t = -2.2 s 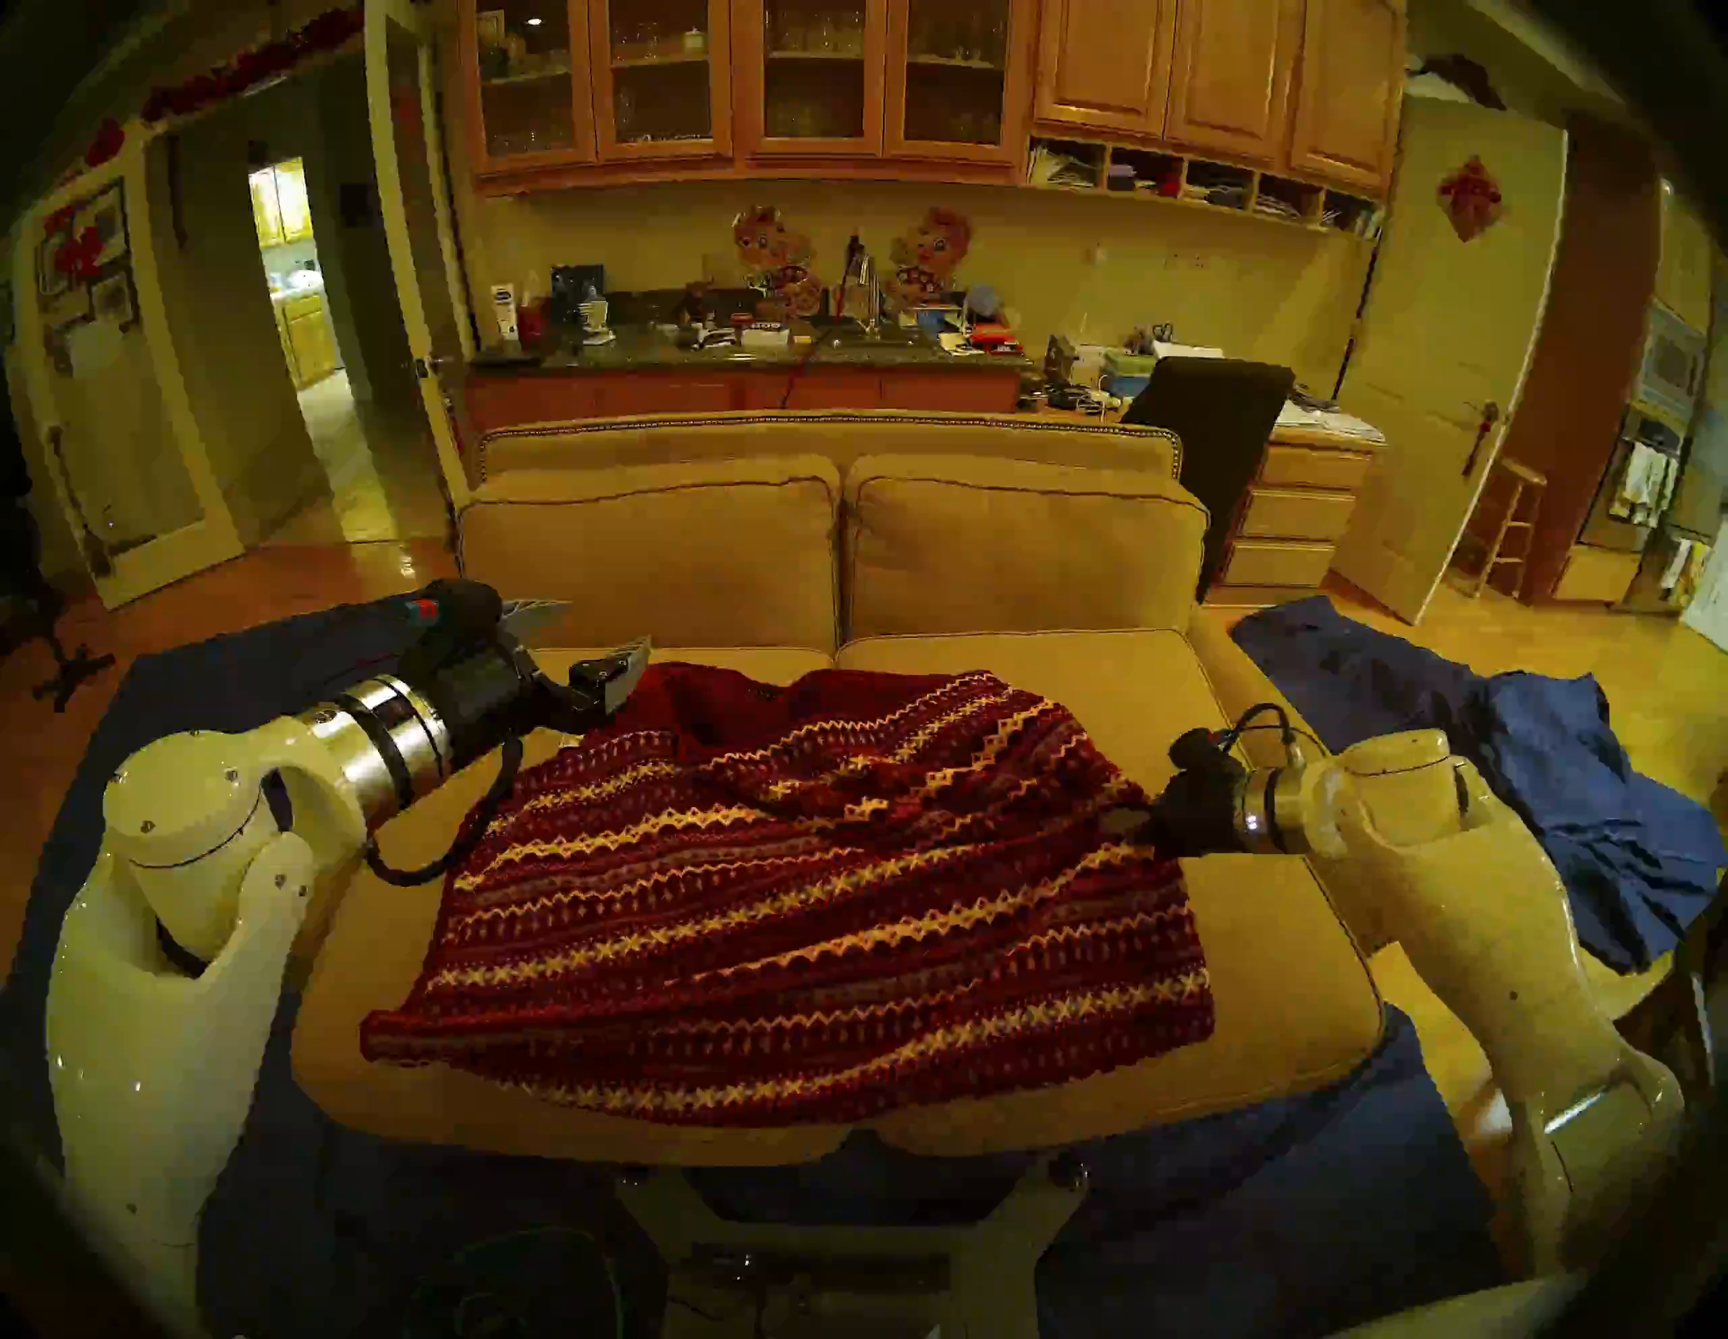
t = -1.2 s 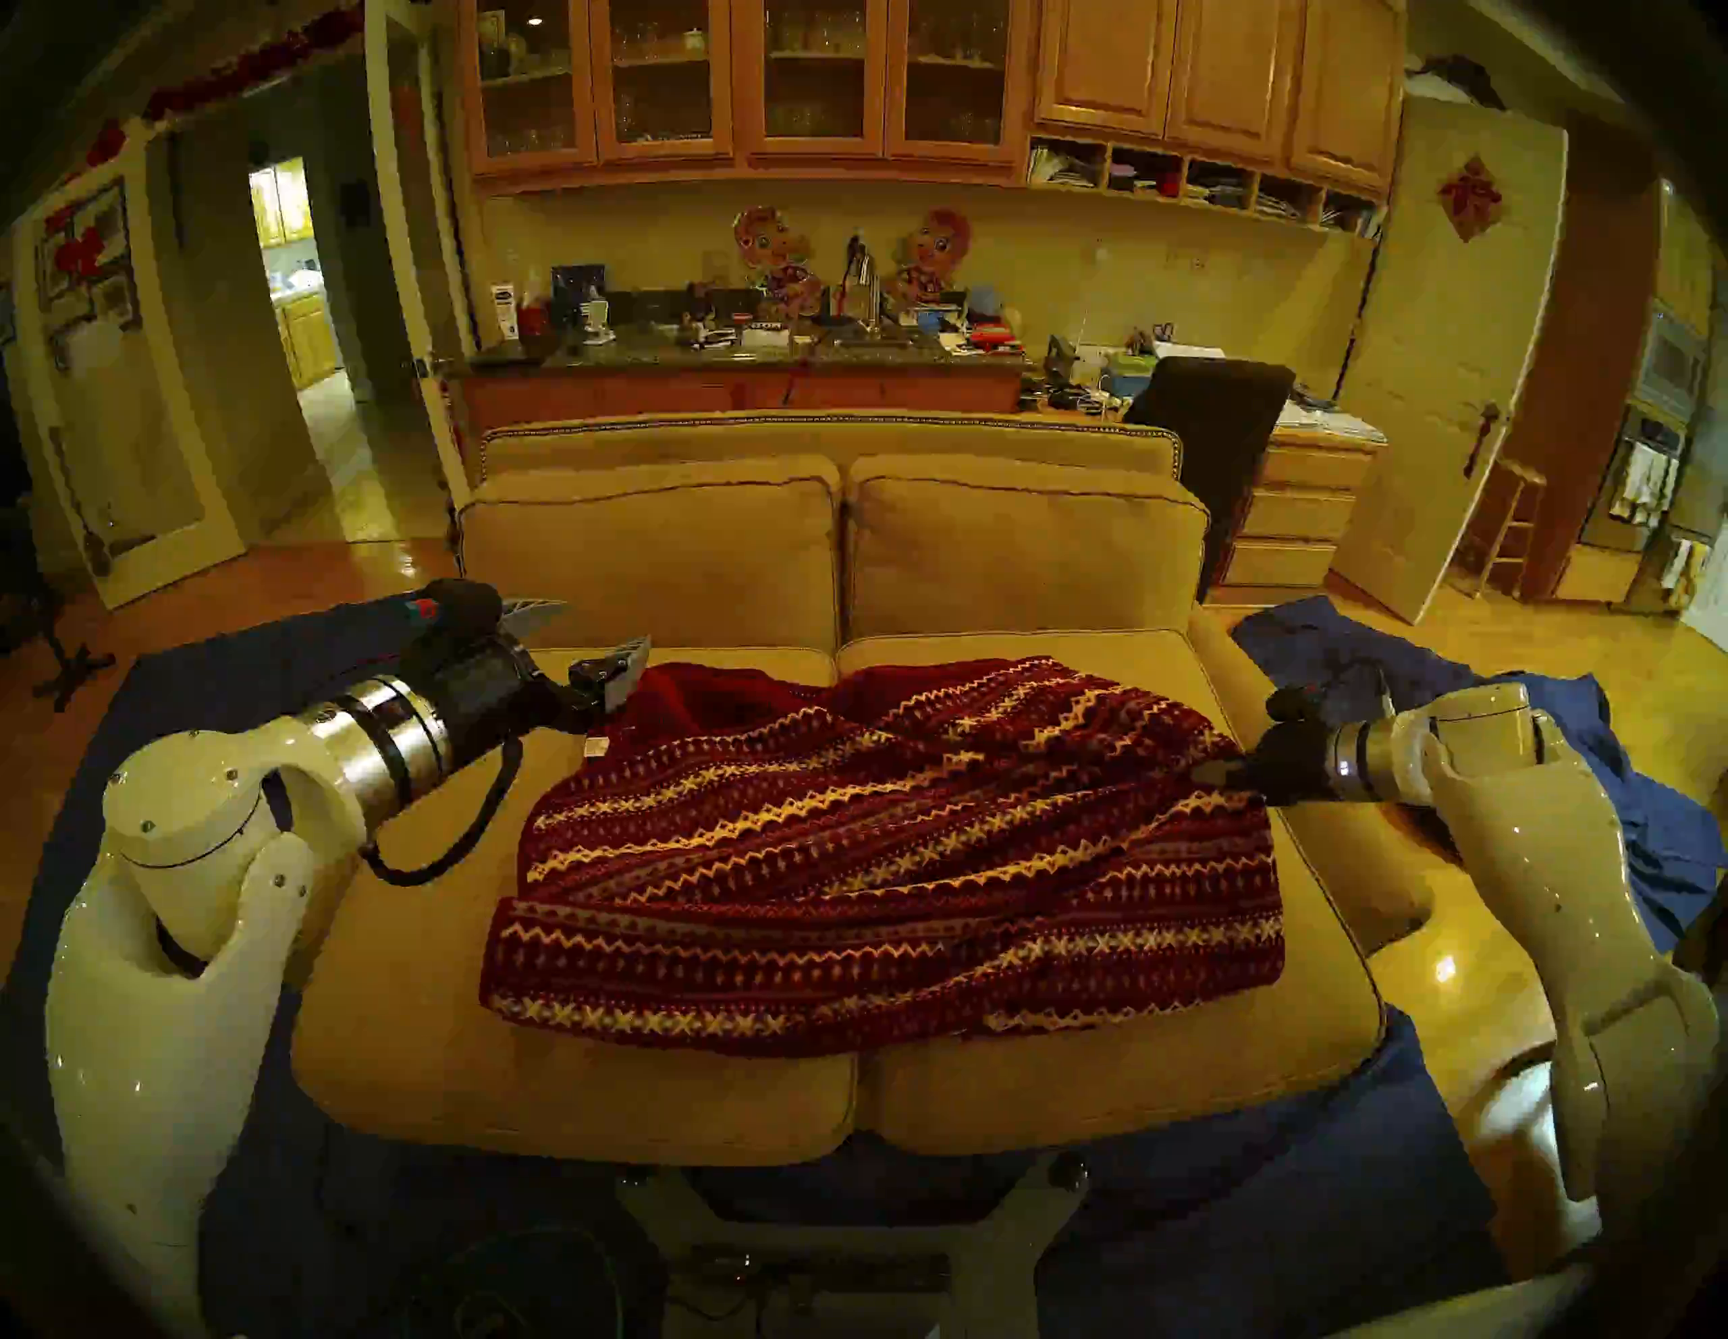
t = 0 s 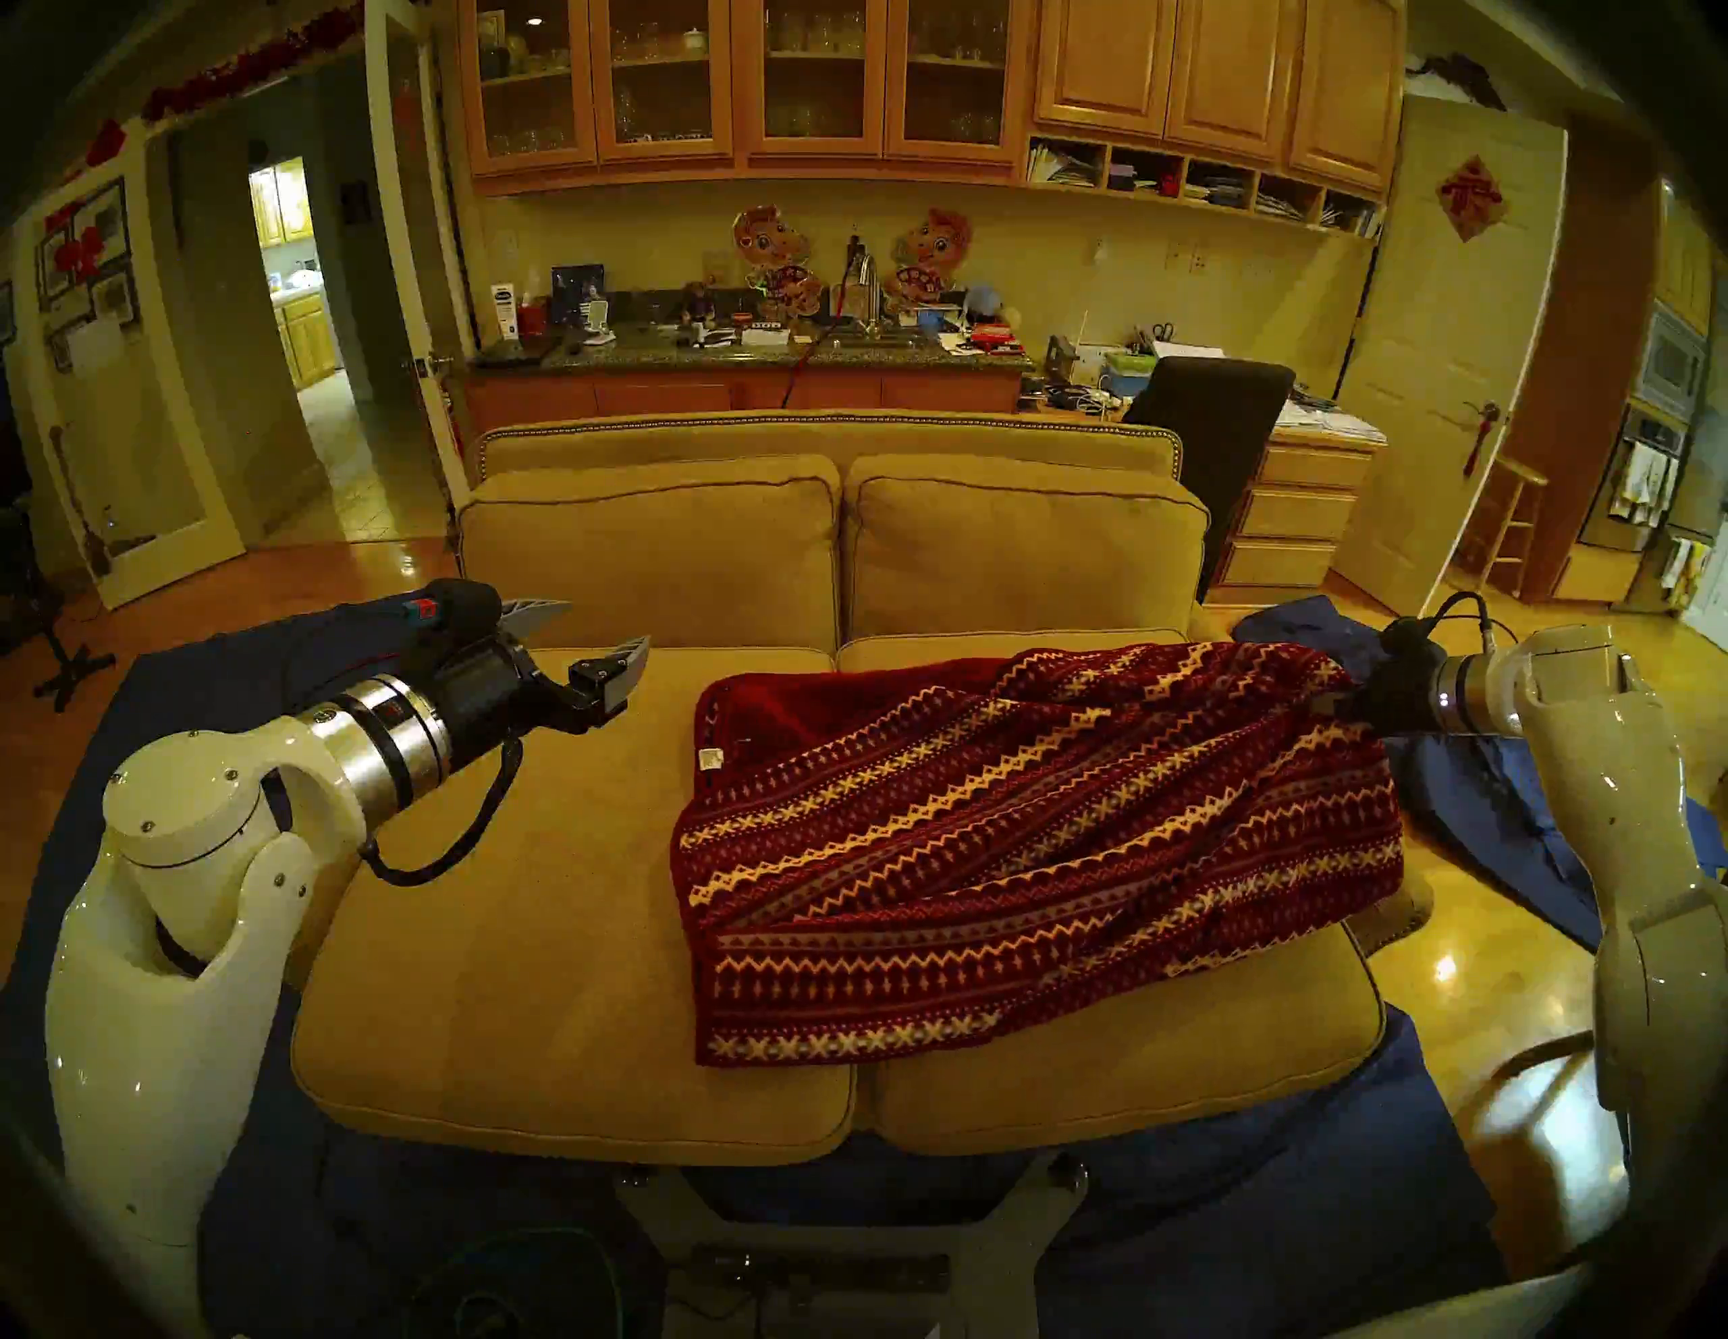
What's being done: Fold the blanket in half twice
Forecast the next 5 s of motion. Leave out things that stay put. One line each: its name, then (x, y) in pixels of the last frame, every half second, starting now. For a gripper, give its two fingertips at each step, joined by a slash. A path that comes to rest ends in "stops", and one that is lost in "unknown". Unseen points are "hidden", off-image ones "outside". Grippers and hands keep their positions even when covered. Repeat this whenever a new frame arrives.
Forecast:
red patterned blanket: (1004, 840) (1004, 851) (1000, 857) (988, 863) (971, 867) (953, 872) (906, 914) (849, 959) (805, 983) (827, 953) (889, 898)
robot's right gripper: (1346, 703)/(1342, 704) (1330, 663)/(1327, 664) (1281, 661)/(1279, 663) (1220, 655)/(1219, 658) (1143, 689)/(1142, 693) (1052, 755)/(1052, 760) (942, 876)/(943, 883) (793, 1062)/(795, 1072) (686, 1102)/(687, 1113) (705, 932)/(702, 941) (939, 629)/(935, 634)

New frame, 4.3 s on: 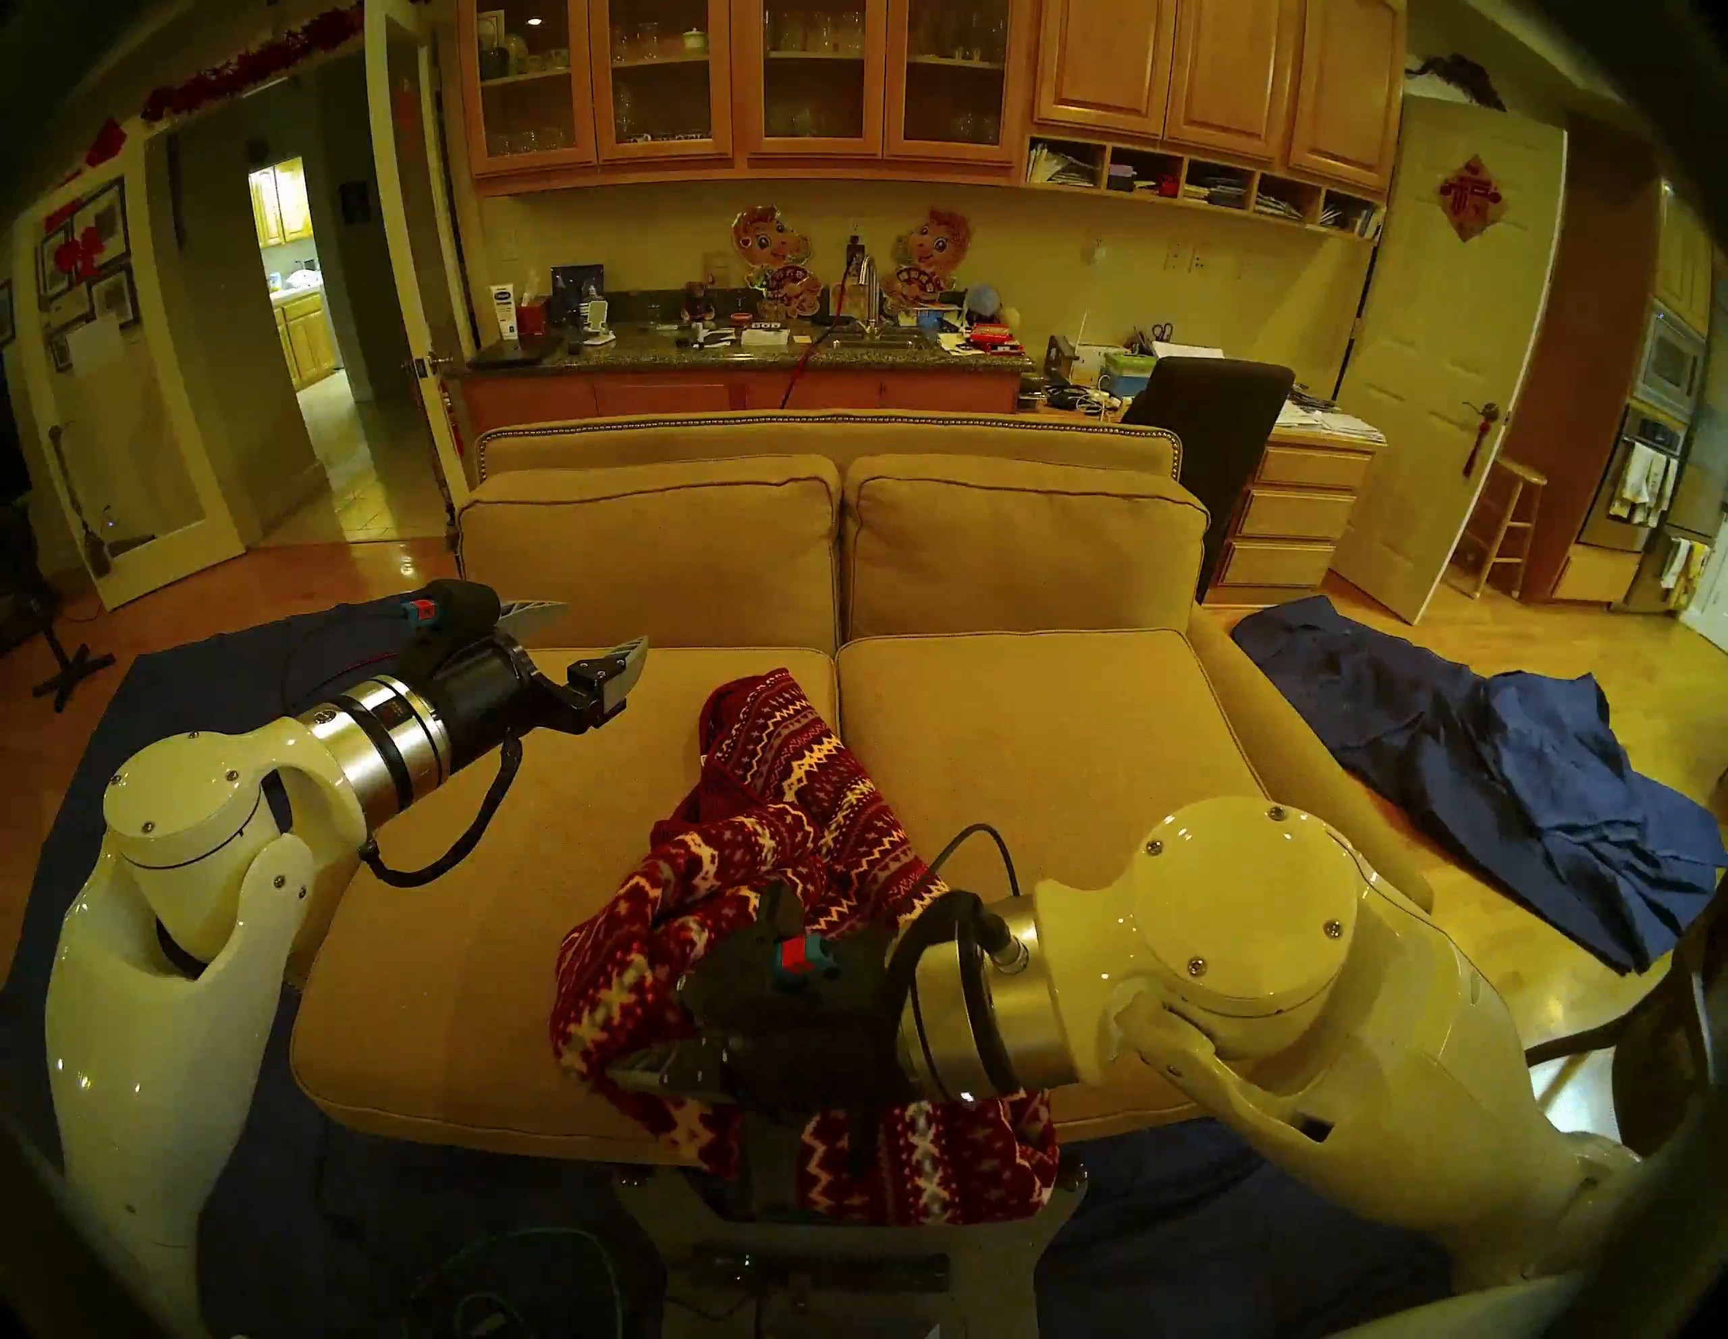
red patterned blanket: (802, 975) (864, 920) (926, 865) (988, 810) (977, 830) (965, 849) (954, 861) (942, 862) (921, 867) (899, 874) (885, 880)
robot's right gripper: (673, 1043)/(671, 1054) (820, 724)/(816, 731) (1101, 567)/(1096, 570) (1258, 516)/(1252, 518) (1234, 575)/(1228, 576) (1129, 637)/(1122, 638) (1067, 666)/(1061, 668) (981, 689)/(975, 691) (968, 697)/(869, 739) (911, 716)/(814, 763) (805, 762)/(709, 817)

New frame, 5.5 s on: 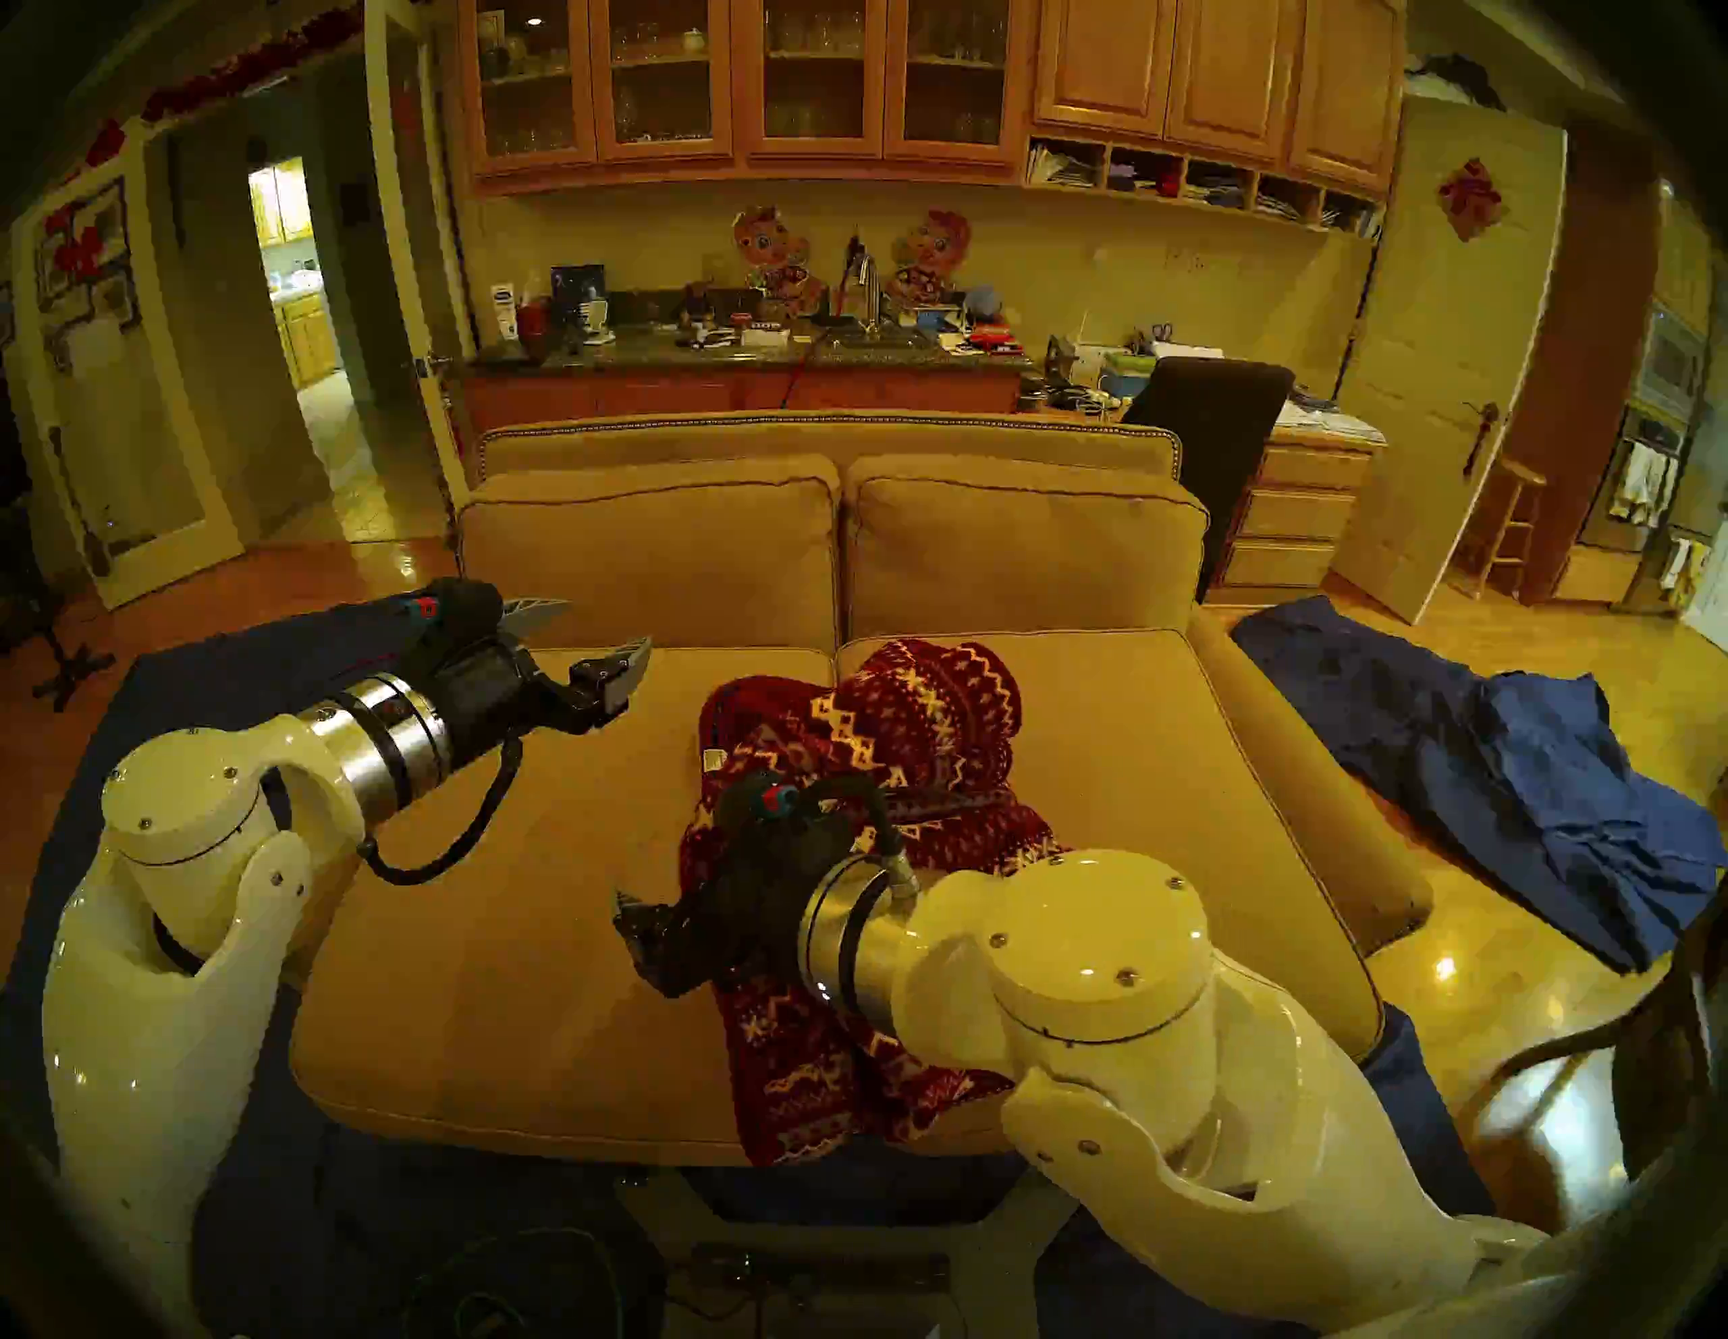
robot's left gripper: (533, 620)/(612, 656) (533, 620)/(612, 656) (533, 620)/(612, 656) (533, 620)/(612, 656) (533, 619)/(612, 656) (533, 620)/(612, 656) (533, 620)/(612, 656) (533, 620)/(612, 656) (533, 619)/(612, 656) (532, 622)/(611, 660) (560, 655)/(622, 712)
robot's right gripper: (749, 835)/(656, 904) (712, 827)/(623, 885) (697, 800)/(620, 863) (688, 790)/(619, 862) (689, 774)/(620, 847) (842, 696)/(776, 753) (1004, 662)/(937, 707) (1046, 709)/(984, 755) (999, 763)/(940, 820) (975, 791)/(912, 851) (975, 793)/(912, 853)

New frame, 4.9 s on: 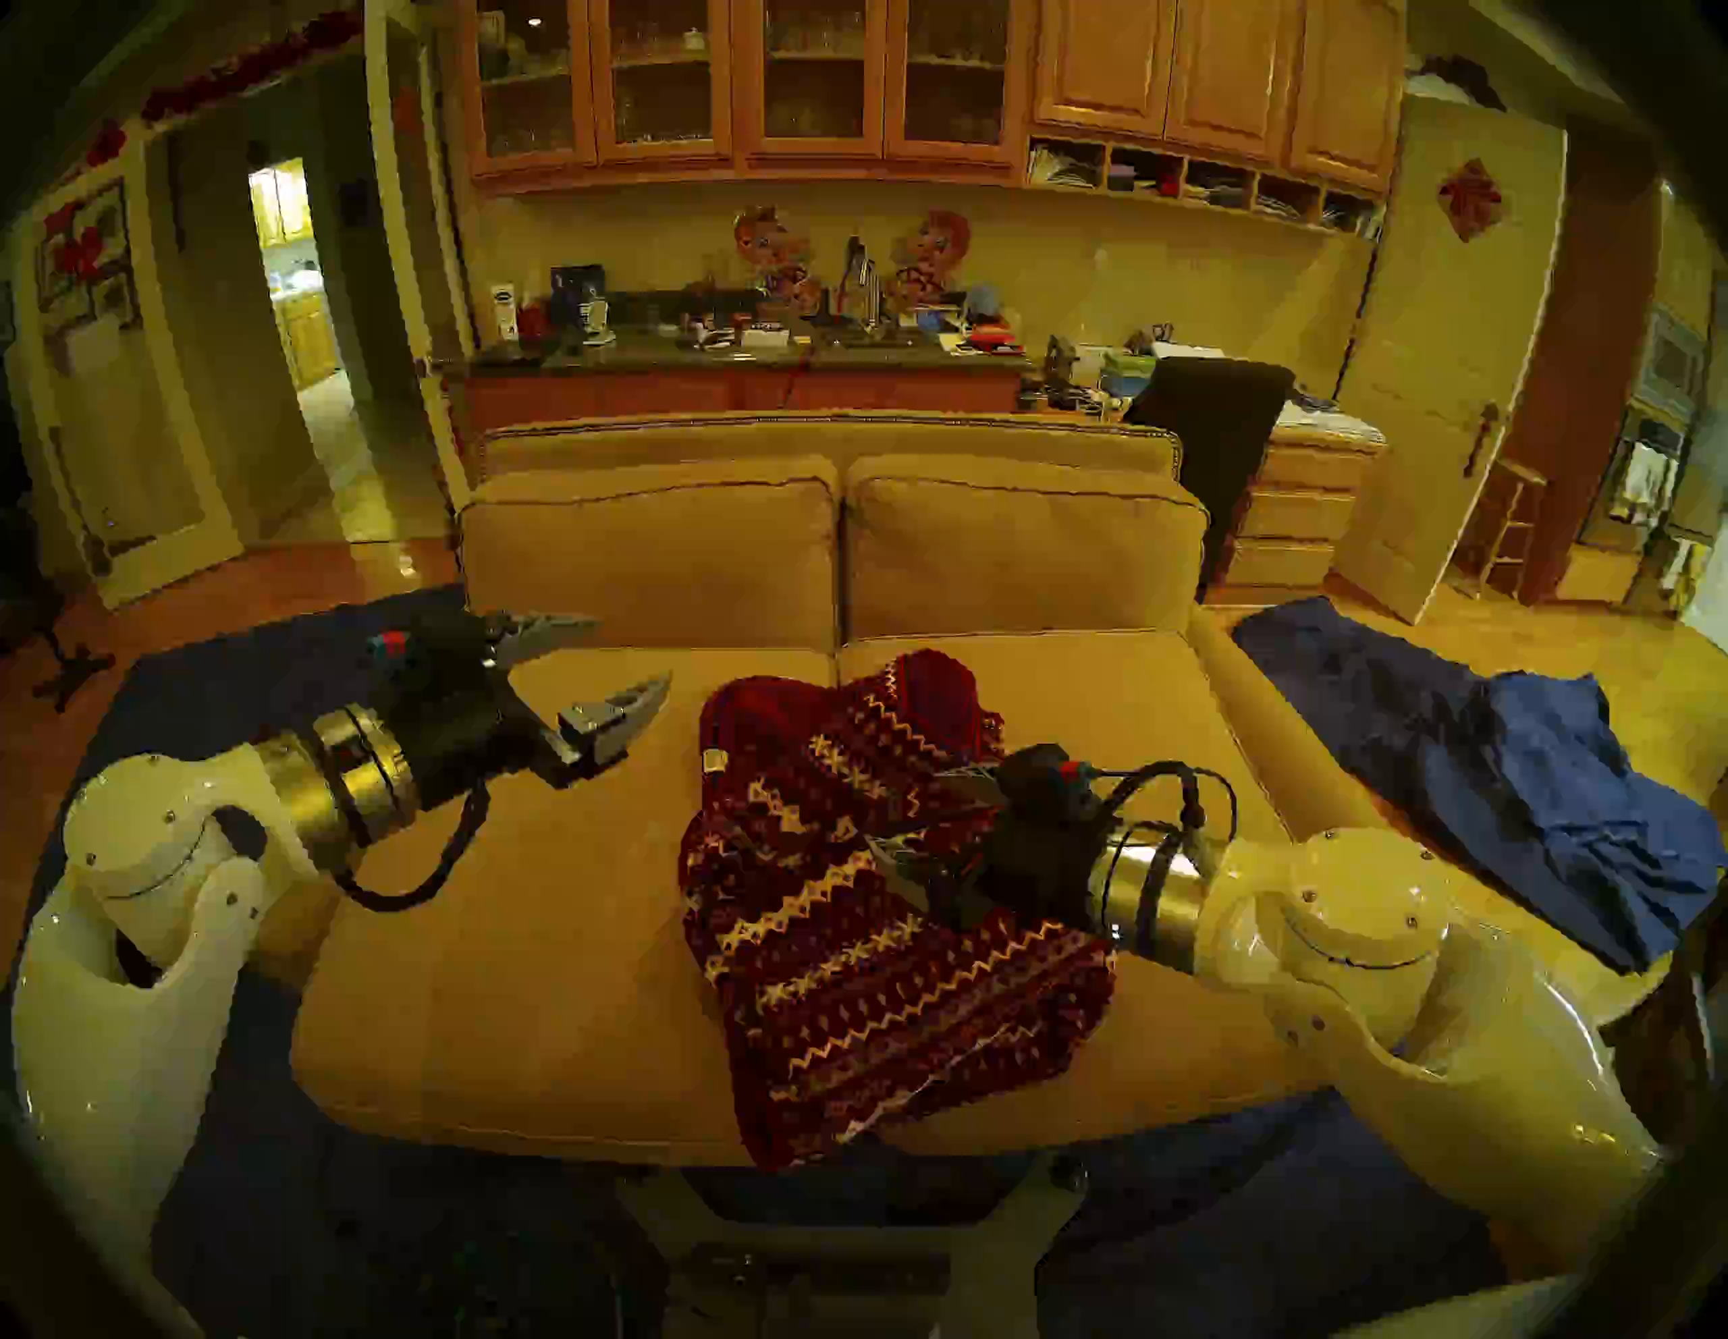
robot's left gripper: (552, 637)/(619, 693) (588, 699)/(638, 750) (663, 714)/(709, 765) (711, 728)/(758, 775) (768, 736)/(816, 780) (814, 749)/(818, 751) (760, 721)/(762, 723) (699, 711)/(701, 712) (657, 719)/(658, 721) (637, 721)/(638, 722) (645, 637)/(681, 688)

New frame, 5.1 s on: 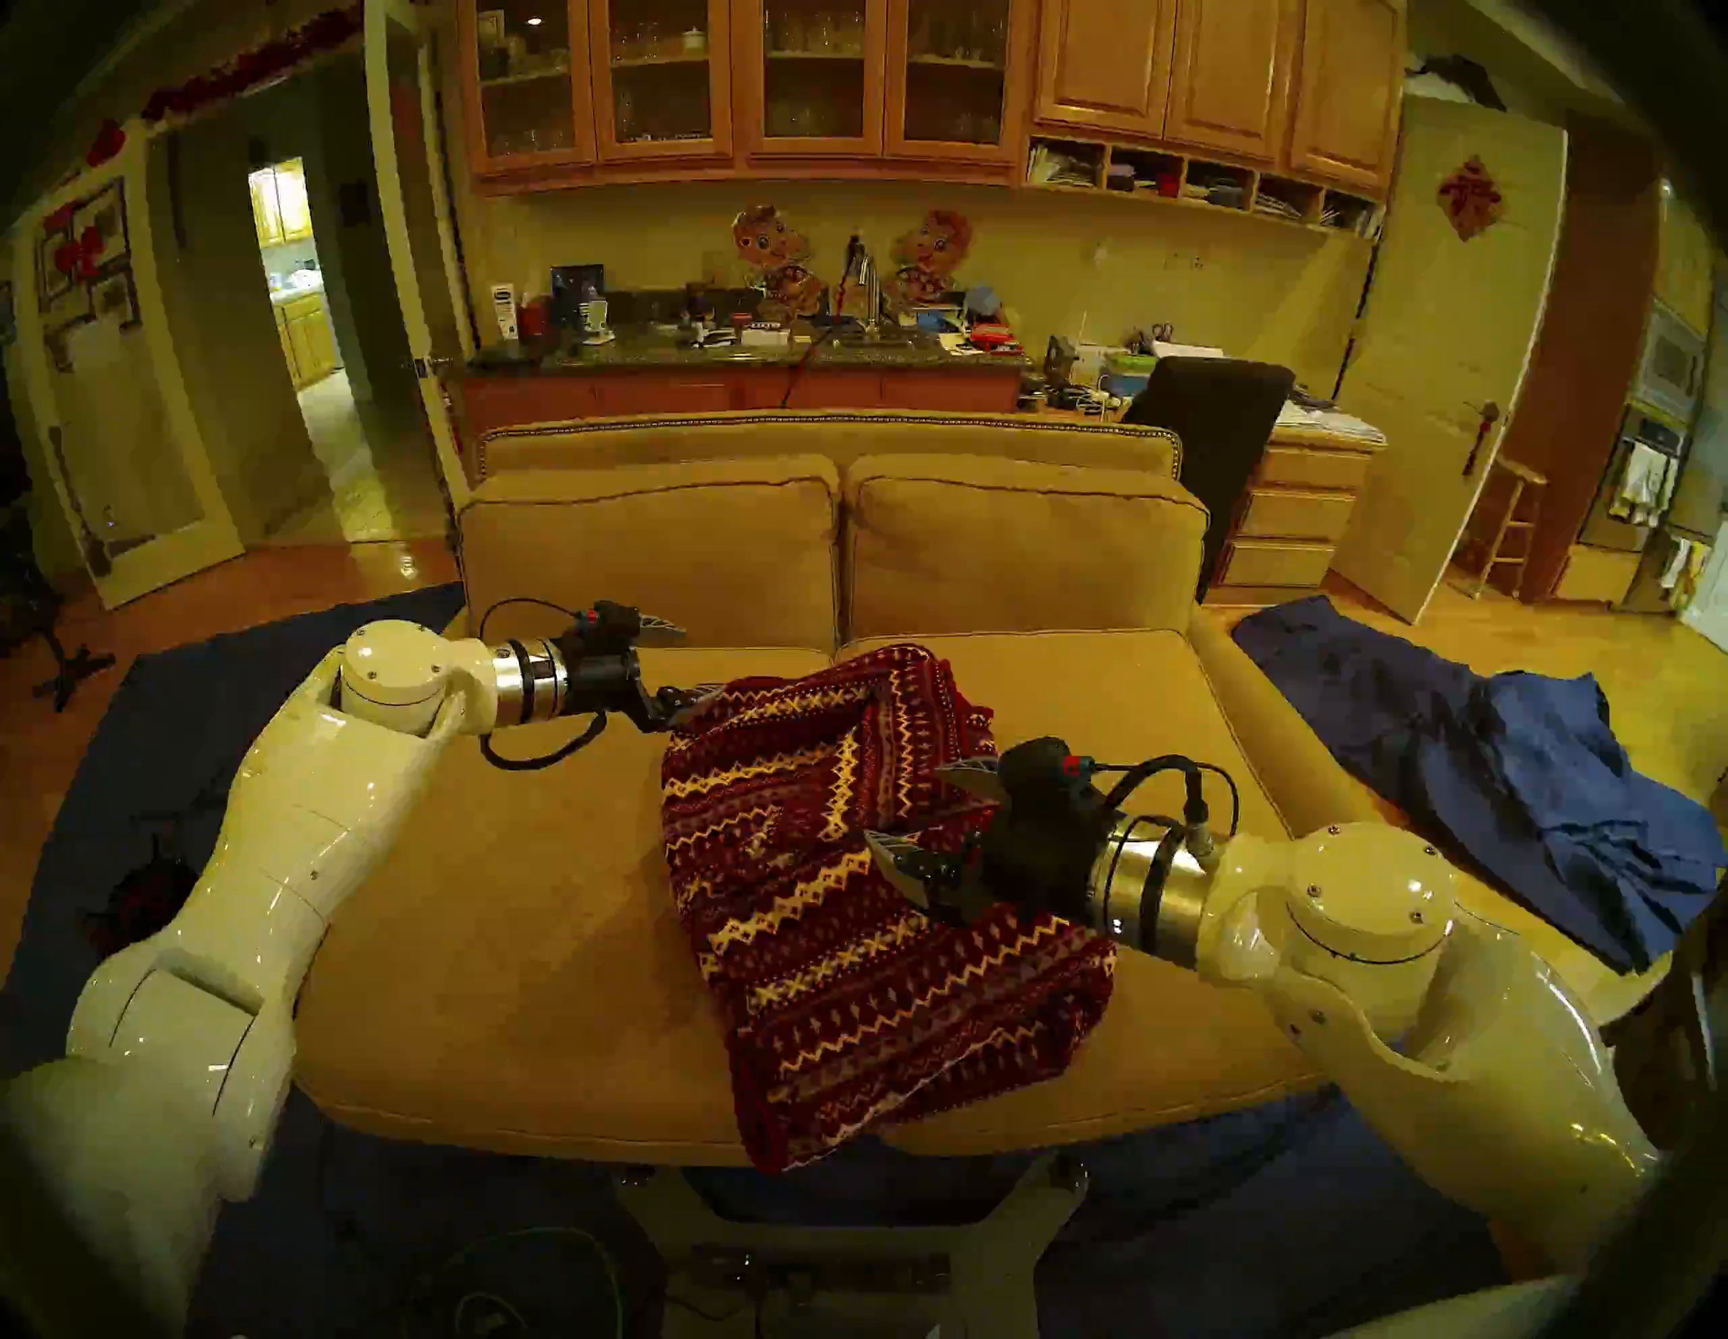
robot's left gripper: (658, 635)/(692, 688) (759, 631)/(787, 696) (833, 665)/(859, 731) (858, 698)/(882, 768) (840, 709)/(866, 779) (881, 722)/(911, 788) (906, 740)/(938, 802) (914, 759)/(927, 785) (901, 768)/(929, 830) (887, 767)/(907, 812) (853, 778)/(854, 781)

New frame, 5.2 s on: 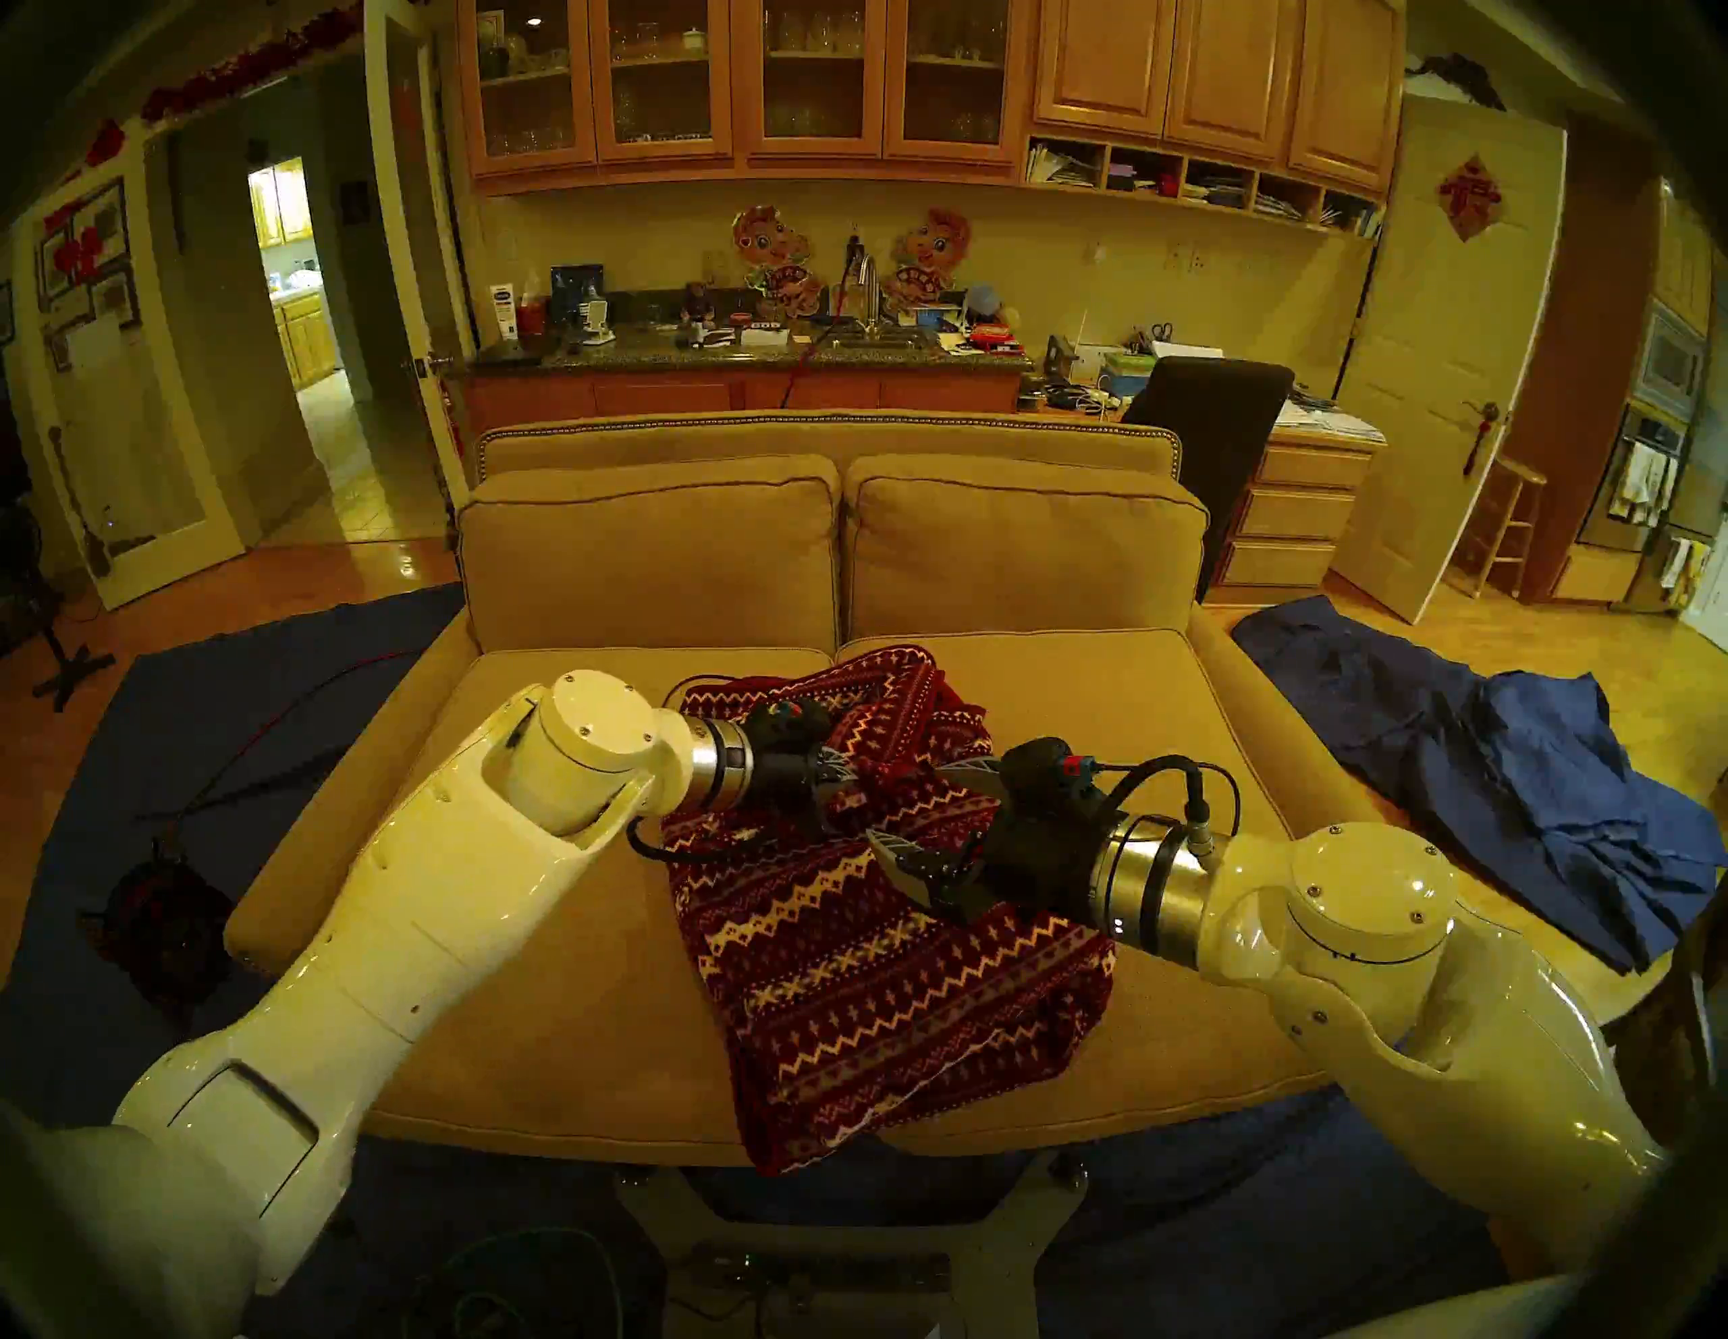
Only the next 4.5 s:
robot's left gripper: (832, 769)/(833, 771) (704, 732)/(705, 734) (643, 752)/(644, 754) (590, 702)/(630, 754) (676, 625)/(710, 690) (732, 660)/(764, 725) (741, 700)/(769, 758) (740, 701)/(766, 755) (761, 667)/(787, 720) (786, 671)/(806, 723)

